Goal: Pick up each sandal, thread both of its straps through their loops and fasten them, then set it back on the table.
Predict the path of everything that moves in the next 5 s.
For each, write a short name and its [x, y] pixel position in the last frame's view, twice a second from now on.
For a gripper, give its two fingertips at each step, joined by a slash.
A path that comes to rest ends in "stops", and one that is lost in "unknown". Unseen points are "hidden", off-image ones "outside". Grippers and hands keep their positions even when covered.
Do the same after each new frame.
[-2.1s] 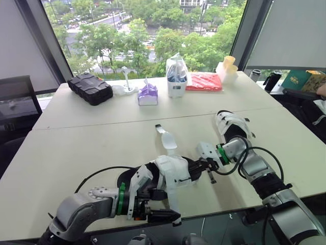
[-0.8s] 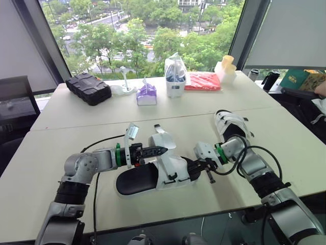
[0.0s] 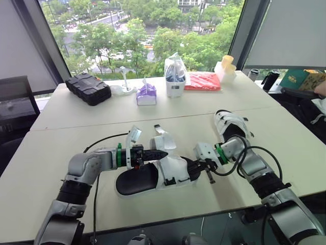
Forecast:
left gripper: [168, 153]/[168, 154] [169, 154]/[169, 155] [169, 155]/[169, 156] [166, 156]/[166, 157] [168, 158]/[168, 159] [171, 169]/[171, 175] [165, 173]/[166, 198] [159, 181]/[161, 209] [165, 188]/[169, 216] [174, 185]/[182, 209] [168, 206]/[168, 208]

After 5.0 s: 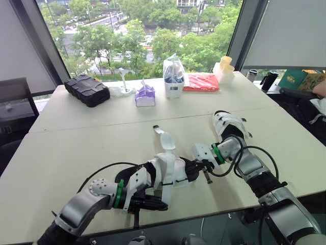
left gripper: [168, 206]/[168, 208] [173, 230]/[173, 233] [180, 211]/[180, 213] [177, 184]/[177, 185] [167, 155]/[176, 163] [159, 140]/[172, 148] [163, 142]/[174, 152] [171, 144]/[175, 147] [166, 139]/[168, 140] [158, 136]/[160, 138] [154, 141]/[157, 144]

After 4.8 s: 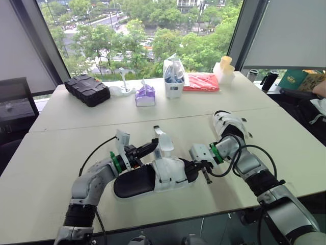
left gripper: [156, 140]/[158, 142] [151, 142]/[157, 146] [145, 143]/[155, 149] [140, 145]/[154, 153] [161, 145]/[166, 147] [173, 132]/[176, 134] [173, 118]/[175, 119] [175, 118]/[177, 119] [186, 157]/[186, 159] [191, 193]/[191, 195] [183, 196]/[183, 203]

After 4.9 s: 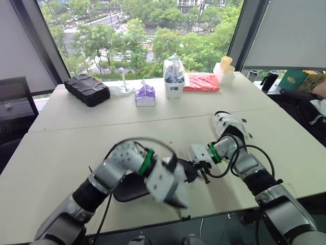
left gripper: [187, 206]/[185, 208] [169, 158]/[172, 186] [166, 201]/[173, 226] [185, 197]/[197, 213] [197, 198]/[198, 200] [184, 165]/[185, 166] [183, 158]/[184, 159] [186, 161]/[187, 162] [186, 165]/[186, 166] [184, 175]/[184, 176] [181, 175]/[185, 194]

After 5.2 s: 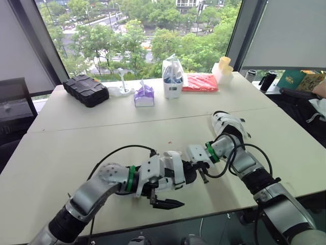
white sandal with black insole: [155, 176] [155, 176] [155, 176] [155, 176] [154, 175] [155, 174] [155, 173] [155, 176] [156, 181] [159, 183] [156, 180]
left gripper: [180, 174]/[185, 204] [178, 179]/[184, 209] [177, 184]/[183, 214] [175, 189]/[182, 218] [176, 185]/[185, 213] [177, 182]/[187, 209] [182, 184]/[195, 207] [180, 201]/[186, 213] [181, 215]/[181, 218] [184, 216]/[184, 219] [177, 206]/[177, 208]

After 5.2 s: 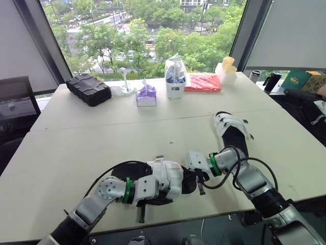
white sandal with black insole: [154, 178] [154, 169] stops
left gripper: [173, 200]/[173, 202] [180, 179]/[181, 181] [181, 166]/[181, 167] [179, 152]/[180, 154] [177, 146]/[178, 148] [172, 146]/[174, 151] [169, 145]/[171, 151] [175, 142]/[176, 146] [177, 143]/[178, 147] [175, 148]/[176, 151] [174, 151]/[173, 154]
right gripper: [181, 177]/[182, 180] [180, 169]/[180, 173] [177, 170]/[178, 174] stops

